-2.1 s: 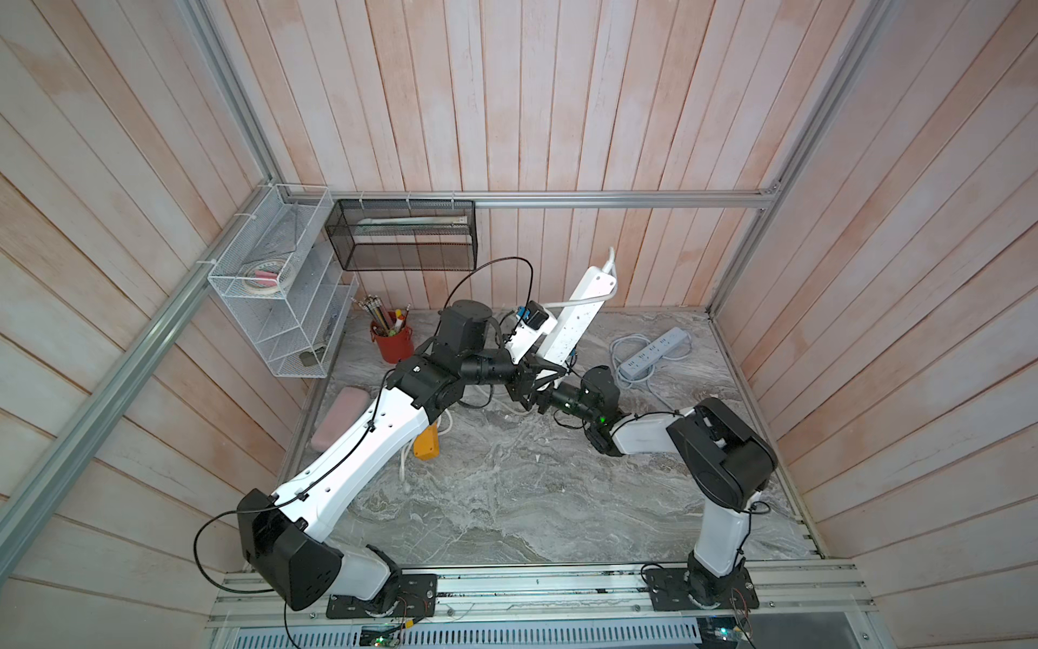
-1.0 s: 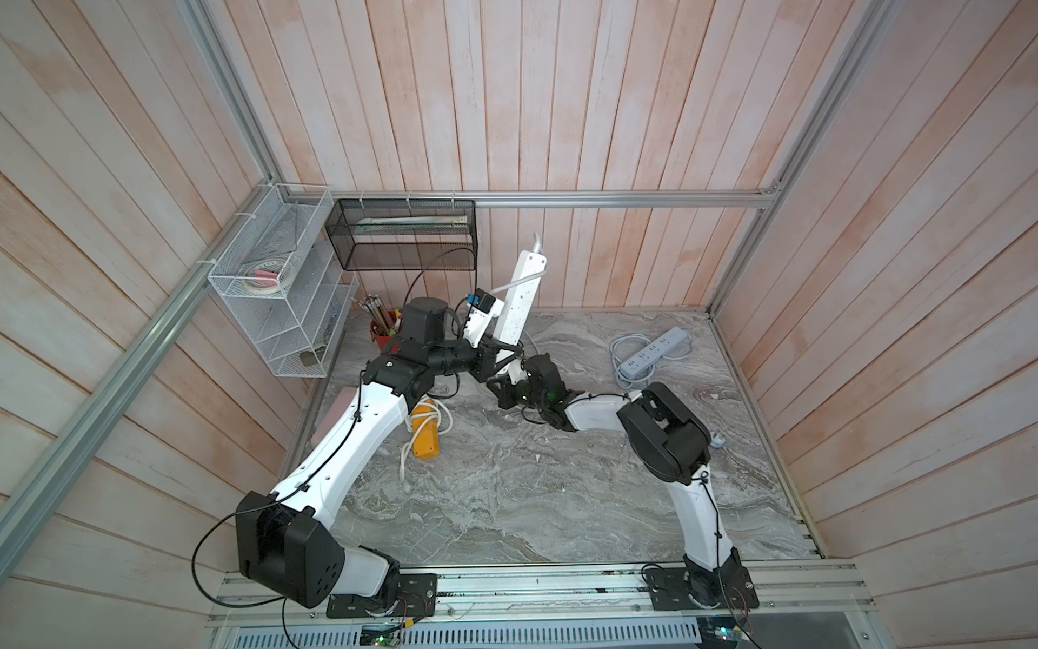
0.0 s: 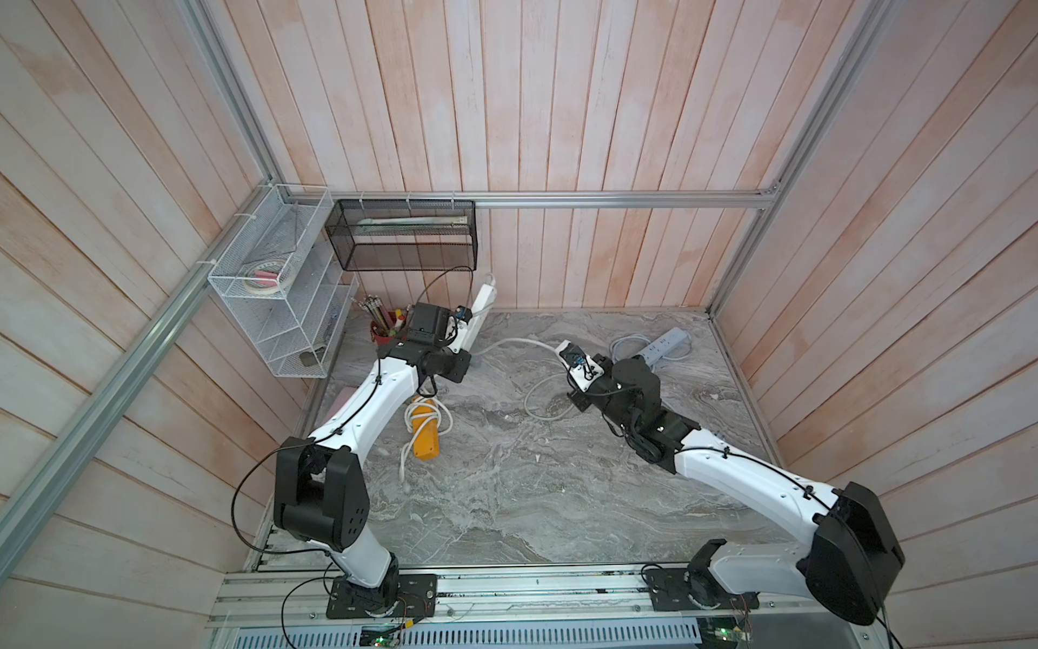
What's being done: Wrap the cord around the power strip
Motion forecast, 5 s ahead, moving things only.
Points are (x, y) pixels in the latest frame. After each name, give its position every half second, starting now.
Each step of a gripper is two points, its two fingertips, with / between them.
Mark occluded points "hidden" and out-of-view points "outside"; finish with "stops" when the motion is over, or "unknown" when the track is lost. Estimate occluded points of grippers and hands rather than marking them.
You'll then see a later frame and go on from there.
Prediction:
white power strip: (474, 318) (543, 393) (552, 373) (518, 339) (503, 348) (532, 369) (559, 377) (573, 375) (550, 346) (510, 324) (518, 362)
white power cord: (535, 367) (549, 361) (561, 365) (536, 356) (529, 370) (552, 377) (574, 369) (581, 368) (555, 374) (539, 391) (566, 403)
robot's left gripper: (457, 359)/(466, 363) (512, 433)/(518, 441) (536, 408)/(540, 418) (517, 379)/(522, 386) (476, 373)/(484, 376) (526, 425)/(532, 432) (548, 430)/(551, 439) (551, 407)/(555, 417) (547, 391)/(552, 400) (467, 345)/(476, 349) (486, 392)/(493, 398)
robot's right gripper: (562, 359)/(564, 358) (550, 310)/(551, 308) (535, 355)/(542, 348) (528, 376)/(529, 375) (543, 390)/(544, 389) (562, 332)/(563, 330) (559, 341)/(565, 331) (549, 344)/(559, 334) (539, 323)/(542, 323) (543, 376)/(544, 375) (548, 349)/(550, 347)

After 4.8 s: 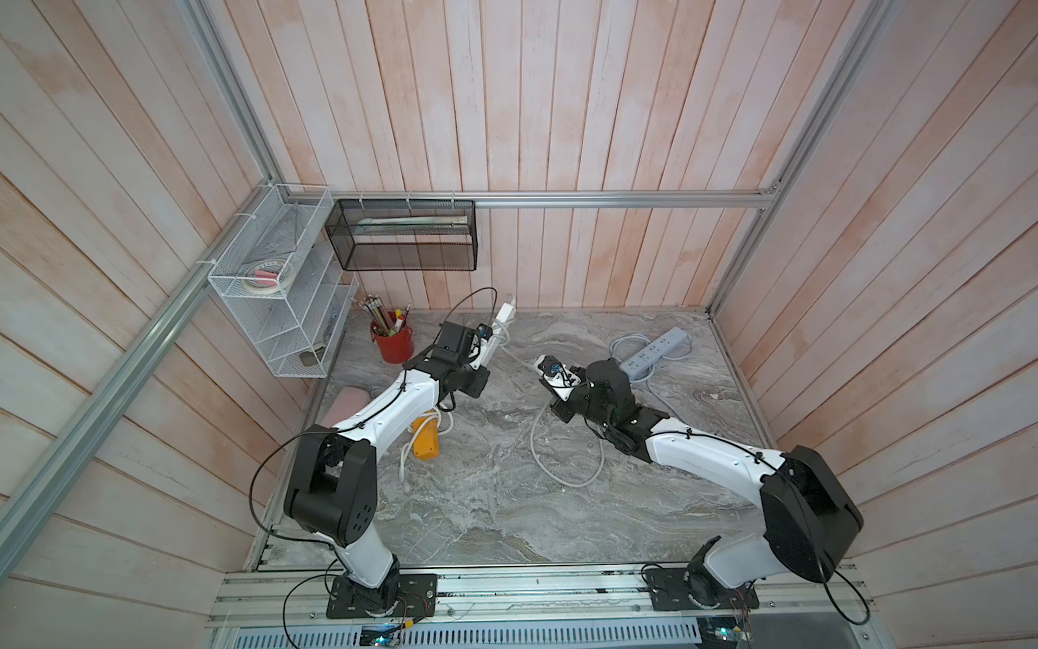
white power strip: (493, 337) (555, 399) (573, 420) (559, 379) (504, 335) (469, 325) (518, 363) (557, 397) (550, 368) (520, 317) (494, 312)
white power cord: (550, 412) (590, 389) (597, 391) (591, 377) (542, 350) (503, 352) (533, 363) (567, 376) (563, 352) (532, 329) (514, 335)
robot's left gripper: (472, 372)/(481, 377) (526, 427)/(532, 434) (545, 450)/(549, 458) (541, 422)/(544, 430) (517, 368)/(522, 374) (453, 359)/(461, 359) (497, 391)/(504, 397) (528, 423)/(532, 431) (529, 394)/(534, 403) (517, 358)/(524, 364) (472, 335)/(481, 339)
robot's right gripper: (541, 380)/(542, 378) (569, 319)/(571, 317) (562, 335)/(569, 323) (561, 360)/(571, 350) (556, 371)/(558, 370) (537, 408)/(538, 406) (537, 358)/(538, 356) (549, 341)/(551, 338) (548, 359)/(555, 350) (544, 365)/(545, 365) (541, 392)/(542, 390)

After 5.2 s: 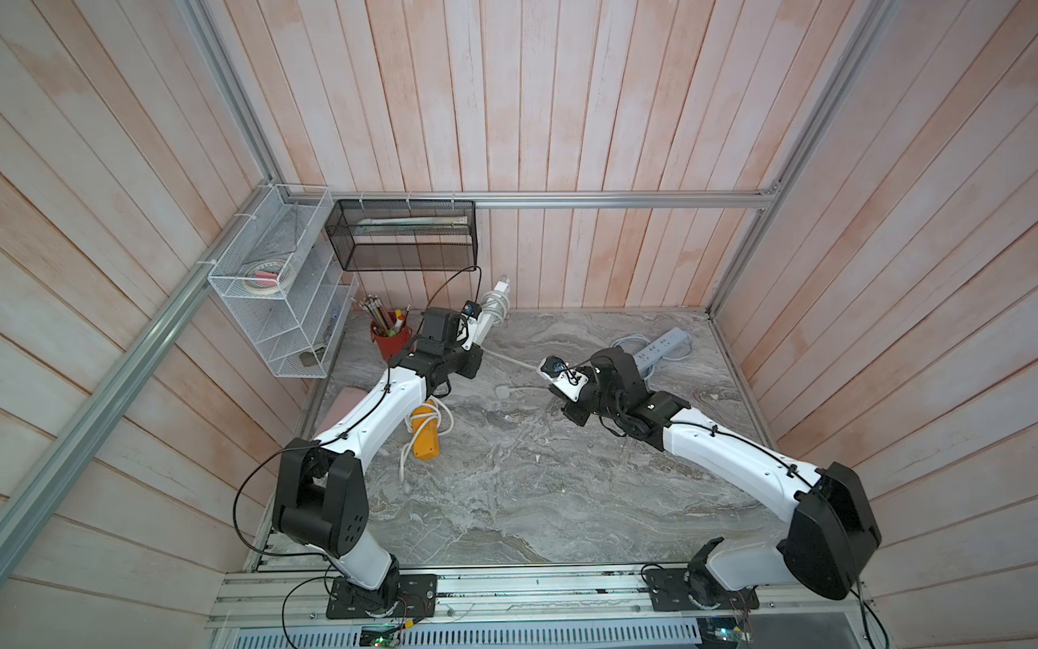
white power strip: (485, 321) (519, 375) (566, 415) (556, 412) (550, 386) (547, 373) (536, 363) (511, 345) (472, 327) (481, 343) (528, 376)
white power cord: (511, 346) (542, 363) (579, 394) (573, 398) (568, 383) (566, 372) (557, 364) (538, 352) (505, 345) (505, 354) (544, 365)
robot's left gripper: (468, 347)/(477, 351) (508, 388)/(515, 395) (538, 437)/(542, 446) (530, 428)/(535, 436) (526, 407)/(531, 414) (528, 396)/(533, 401) (525, 389)/(531, 393) (494, 364)/(501, 366) (442, 350)/(450, 349) (466, 350)/(475, 353) (530, 405)/(535, 413)
robot's right gripper: (551, 389)/(552, 388) (554, 334)/(555, 332) (557, 338)/(558, 336) (542, 355)/(548, 348) (542, 361)/(552, 355) (550, 366)/(563, 363) (532, 375)/(543, 373) (533, 391)/(534, 391) (535, 402)/(537, 401) (545, 368)/(547, 366) (561, 304)/(562, 302)

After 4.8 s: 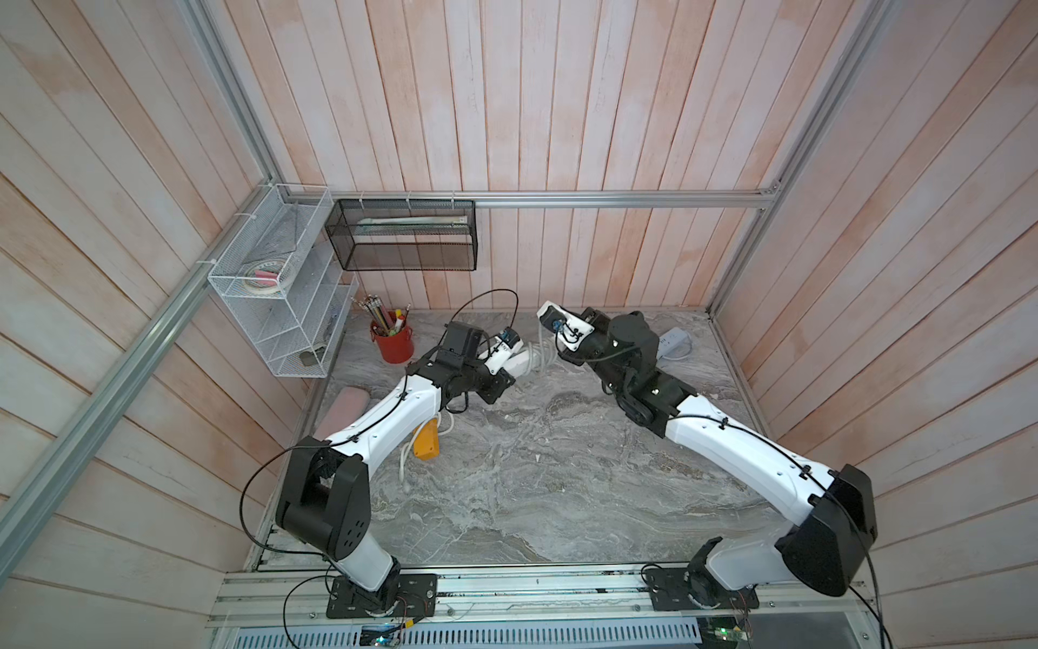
white power strip: (516, 367) (546, 390) (547, 377) (535, 372) (530, 382) (534, 386) (537, 388) (537, 370) (529, 369) (514, 363) (500, 357)
white power cord: (534, 357) (560, 378) (564, 372) (556, 378) (546, 385) (545, 385) (550, 388) (548, 372) (544, 366) (535, 363) (524, 361)
robot's left gripper: (506, 376)/(513, 382) (540, 409)/(542, 418) (533, 412)/(536, 418) (518, 399)/(525, 402) (516, 412)/(524, 414) (519, 413)/(528, 415) (521, 413)/(529, 415) (522, 400)/(529, 402) (518, 392)/(525, 393) (520, 404)/(526, 406) (490, 382)/(496, 381)
robot's right gripper: (557, 311)/(558, 309) (566, 322)/(567, 320) (556, 361)/(557, 361) (547, 399)/(548, 399) (548, 421)/(555, 420) (559, 426)/(568, 424) (565, 428)/(568, 428) (553, 410)/(556, 410) (545, 389)/(547, 389) (549, 399)/(550, 399) (541, 402)/(543, 402)

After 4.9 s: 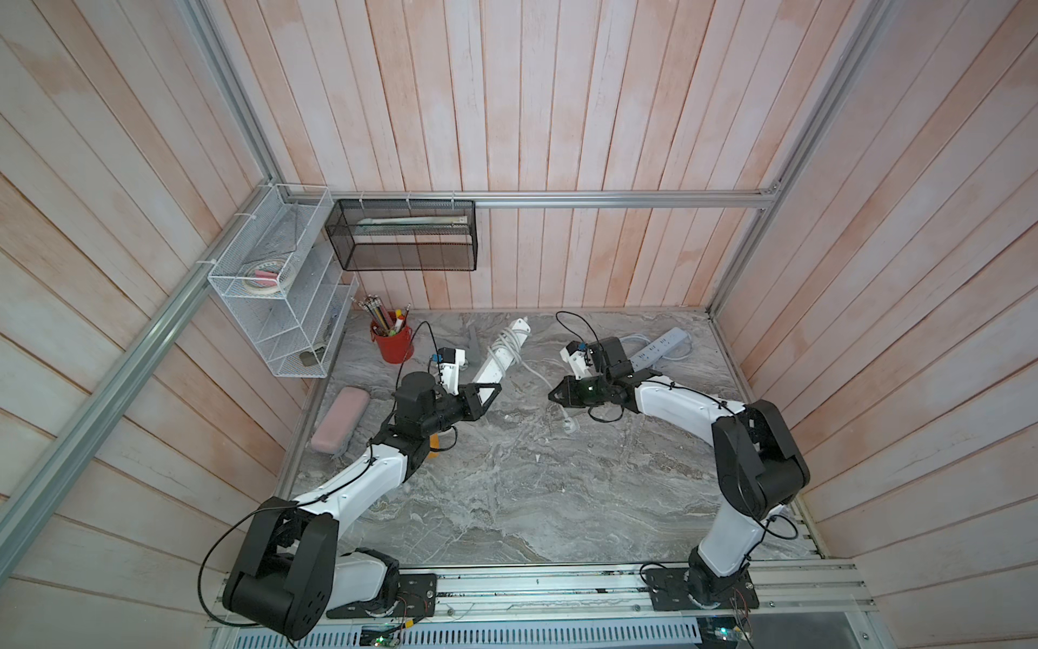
white power strip: (500, 357) (504, 357) (530, 404) (558, 424) (552, 423) (552, 428) (549, 426) (538, 423) (523, 424) (507, 426) (509, 436)
white power cord: (525, 362) (519, 358) (545, 400) (567, 418) (563, 414) (564, 420) (560, 416) (547, 412) (530, 410) (513, 408) (511, 413)
robot's left gripper: (494, 387)/(500, 386) (485, 378)/(493, 379) (517, 414)/(523, 419) (541, 444)/(545, 451) (531, 437)/(536, 443) (531, 448)/(537, 455) (536, 446)/(542, 452) (527, 432)/(534, 439) (513, 461)/(521, 462) (500, 458)/(508, 456) (495, 451)/(510, 446)
robot's right gripper: (549, 397)/(551, 398) (540, 397)/(542, 396) (550, 386)/(551, 383) (566, 392)/(567, 390) (548, 391)/(551, 379) (543, 394)/(546, 386) (546, 383)/(547, 378) (531, 389)/(538, 379) (506, 414)/(513, 405) (510, 388)/(522, 373) (526, 379)/(544, 373)

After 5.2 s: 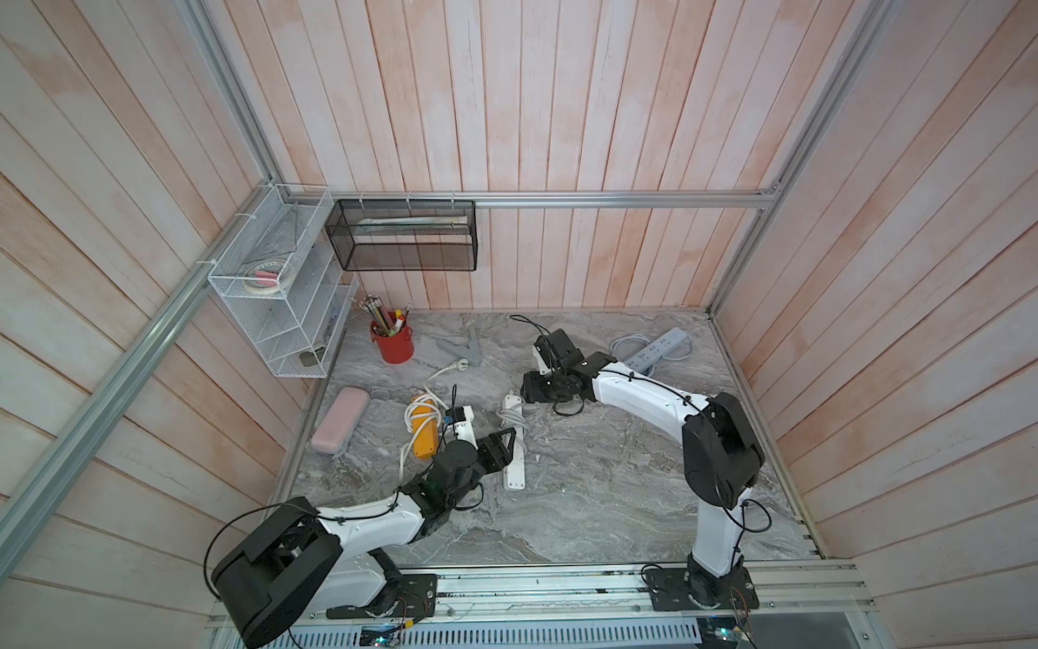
white power strip: (514, 443) (498, 449) (501, 449) (506, 448) (505, 445) (505, 441) (504, 439) (504, 437) (505, 428) (519, 415) (545, 440)
white power cord: (514, 417) (511, 431) (518, 430) (529, 418) (531, 409) (531, 408) (531, 405) (531, 402) (526, 399) (531, 399) (558, 420)
robot's left gripper: (493, 438)/(513, 431) (470, 413)/(502, 407) (473, 394)/(494, 395) (482, 459)/(511, 468) (483, 465)/(505, 475) (481, 465)/(496, 472) (481, 464)/(496, 471) (483, 465)/(493, 470) (480, 457)/(489, 462) (489, 436)/(496, 444) (513, 449)/(518, 462)
robot's right gripper: (521, 393)/(541, 393) (501, 410)/(523, 413) (512, 409)/(534, 410) (547, 390)/(569, 392) (554, 376)/(574, 376) (570, 400)/(582, 380) (550, 390)/(555, 368) (537, 382)/(540, 366) (549, 366)/(549, 365) (546, 356)/(546, 354) (538, 360)/(538, 358)

